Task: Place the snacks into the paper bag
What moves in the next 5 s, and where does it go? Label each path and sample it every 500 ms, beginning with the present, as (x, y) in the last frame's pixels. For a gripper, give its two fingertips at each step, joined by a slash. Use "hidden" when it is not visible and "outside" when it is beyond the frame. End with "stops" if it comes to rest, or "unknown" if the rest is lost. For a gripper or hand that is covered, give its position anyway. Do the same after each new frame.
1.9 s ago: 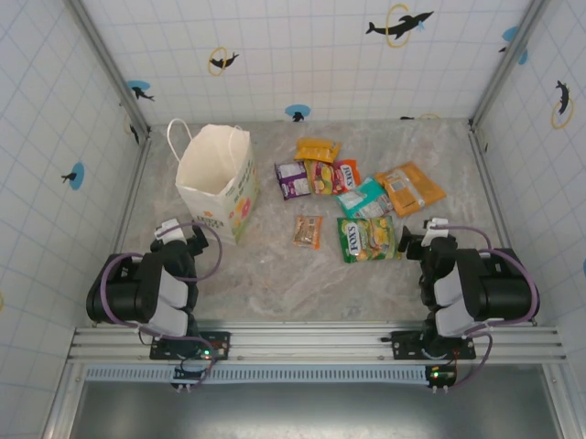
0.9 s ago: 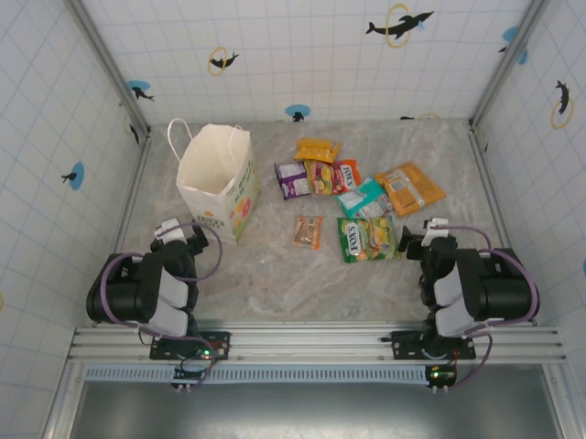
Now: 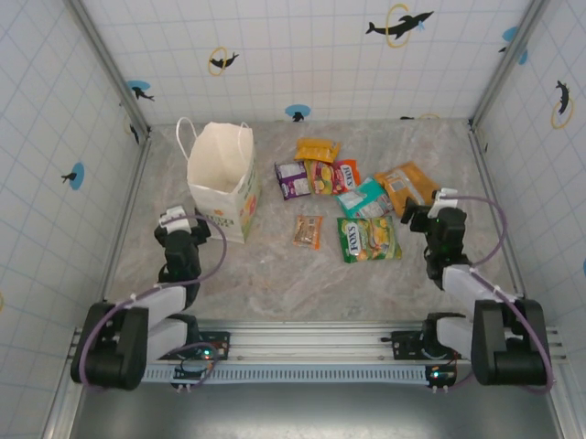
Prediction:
white paper bag: (224, 181) (224, 181) (224, 181) (224, 181) (226, 181) (225, 181) (226, 185) (227, 191) stops
small clear and orange snack packet: (308, 231) (308, 231) (308, 231) (308, 231) (308, 231) (308, 231) (308, 231) (308, 231) (308, 230) (306, 215) (290, 158)
robot's left gripper: (166, 219)/(195, 210) (159, 183)/(183, 175) (178, 166)/(199, 161) (181, 169)/(195, 165) (190, 168)/(194, 167) (194, 171)/(194, 171) (198, 188)/(198, 188) stops
robot's right gripper: (408, 198)/(440, 203) (339, 191)/(368, 186) (290, 212)/(315, 200) (282, 215)/(306, 204) (281, 217)/(305, 206) (282, 215)/(307, 205) (310, 211)/(329, 211) (311, 226)/(325, 230) (308, 221)/(316, 224) (310, 211)/(311, 211) (298, 139)/(299, 139)

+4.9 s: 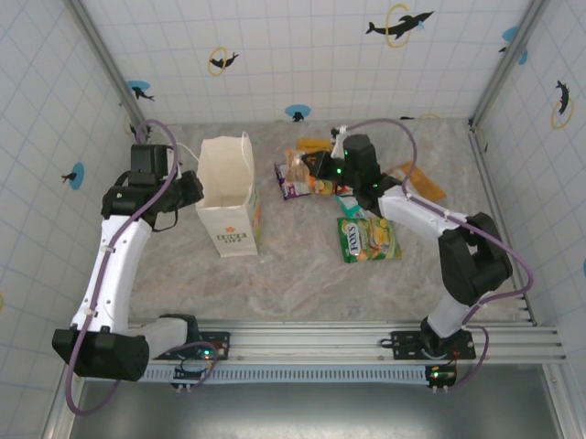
small clear and orange snack packet: (299, 166) (257, 125) (236, 135) (229, 178) hidden hidden hidden hidden hidden hidden hidden
robot's right gripper: (303, 158)/(304, 158) (264, 101)/(265, 101) (218, 121)/(219, 120) (218, 146)/(228, 138) (225, 152)/(237, 142) (298, 165)/(314, 157) (373, 221)/(391, 225) (378, 236)/(396, 241) (369, 243)/(386, 247) (372, 235)/(389, 241) (373, 231)/(375, 232)

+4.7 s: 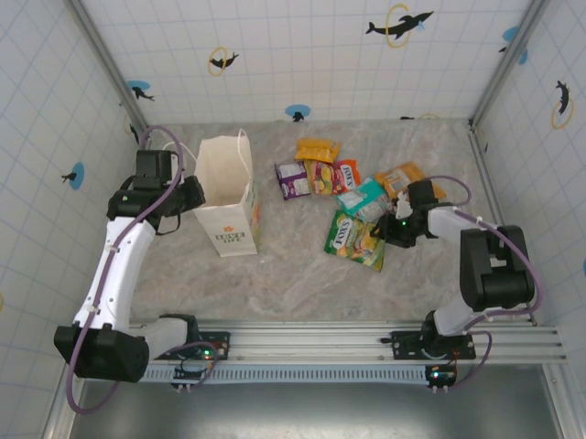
green Fox's candy bag: (357, 241) (356, 236) (340, 214) (321, 195) (295, 200) (282, 211) (281, 208) (289, 197) (273, 157) (213, 117) (214, 132)
robot's left gripper: (198, 193)/(201, 192) (197, 194)/(202, 192) (186, 186)/(205, 180) (183, 175)/(204, 171) (203, 182)/(224, 192) (246, 197)/(258, 213) (275, 201)/(285, 218) (289, 207)/(292, 211) (263, 159)/(266, 161) (209, 127)/(213, 128) (210, 142)/(214, 142)
robot's right gripper: (370, 234)/(384, 239) (375, 224)/(376, 225) (369, 199)/(369, 199) (340, 183)/(340, 183) (317, 186)/(317, 186) (301, 199)/(301, 199) (296, 201)/(296, 201) (297, 198)/(299, 194) (323, 186)/(340, 166) (316, 186)/(332, 168) (312, 188)/(328, 171)

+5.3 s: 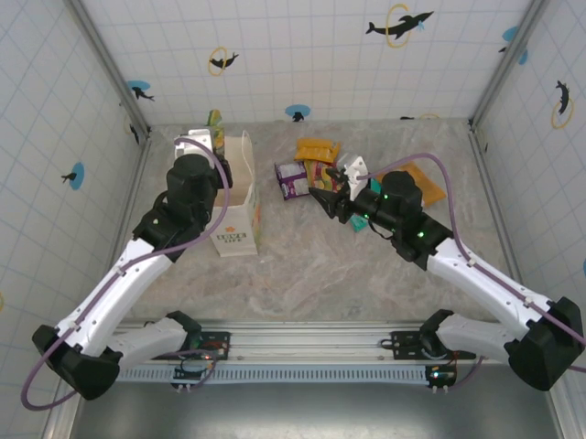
green Fox's candy bag: (215, 142) (228, 188) (230, 194) hidden hidden hidden hidden hidden hidden hidden hidden
large orange snack pouch: (409, 188) (409, 188) (409, 188) (409, 188) (409, 188) (409, 188) (407, 186) (408, 187) (417, 180) (385, 182) (331, 192)
robot's left gripper: (209, 148)/(214, 147) (210, 149)/(222, 148) (218, 142)/(238, 142) (237, 162)/(258, 167) (246, 177)/(265, 183) (247, 179)/(265, 185) (241, 177)/(260, 182) (241, 175)/(260, 180) (243, 168)/(262, 175) (264, 175)/(281, 190) (284, 191)/(295, 214)
robot's right gripper: (310, 189)/(326, 172) (310, 190)/(325, 173) (316, 193)/(333, 180) (348, 199)/(365, 199) (392, 208)/(409, 217) (420, 199)/(431, 214) (423, 183)/(431, 197) (424, 186)/(425, 189) (433, 172)/(433, 173) (400, 162)/(400, 162) (343, 183)/(343, 182)

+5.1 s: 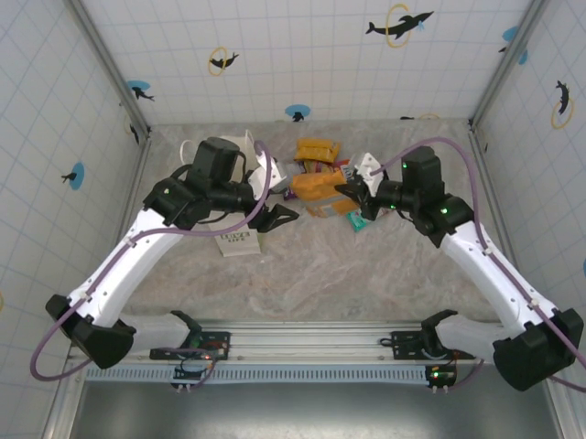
large orange snack pouch: (324, 193) (316, 220) (314, 222) (312, 224) (315, 212) (286, 149) (248, 91) (220, 101) (228, 137) (236, 179) (235, 181)
robot's left gripper: (286, 192)/(296, 216) (291, 198)/(300, 223) (294, 206)/(301, 230) (299, 214)/(302, 228) (303, 211)/(304, 215) (288, 153)/(289, 154) (220, 105)/(222, 106) (213, 121)/(215, 121) (219, 145)/(222, 144) (215, 145)/(230, 144) (218, 127)/(236, 127)
robot's right gripper: (337, 187)/(337, 187) (321, 214)/(321, 214) (319, 217)/(319, 217) (318, 217)/(318, 217) (325, 219)/(328, 203) (354, 189)/(372, 174) (350, 187)/(366, 175) (348, 190)/(364, 179) (345, 193)/(361, 182) (345, 193)/(361, 182) (342, 198)/(358, 188)

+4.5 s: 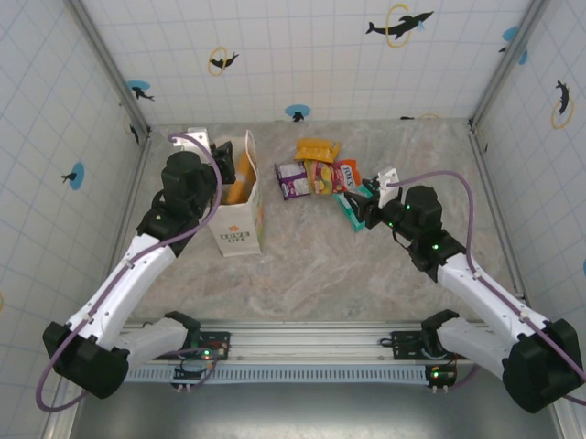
teal snack pouch: (363, 203) (363, 203) (363, 203) (363, 203) (363, 204) (345, 215) (345, 215) (344, 215) (347, 209) (344, 206) (334, 208)
robot's left gripper: (216, 145)/(230, 144) (218, 127)/(236, 128) (263, 128)/(282, 136) (281, 139)/(298, 150) (274, 136)/(293, 146) (270, 139)/(289, 149) (269, 139)/(288, 150) (270, 140)/(289, 150) (271, 140)/(290, 151) (291, 161)/(306, 179) (308, 185)/(317, 210)
robot's right gripper: (345, 193)/(361, 182) (342, 198)/(359, 188) (356, 188)/(374, 187) (372, 186)/(392, 191) (366, 192)/(385, 195) (359, 205)/(377, 209) (355, 203)/(372, 204) (356, 205)/(363, 206) (362, 204)/(362, 204) (361, 186)/(361, 186) (351, 195)/(351, 195)

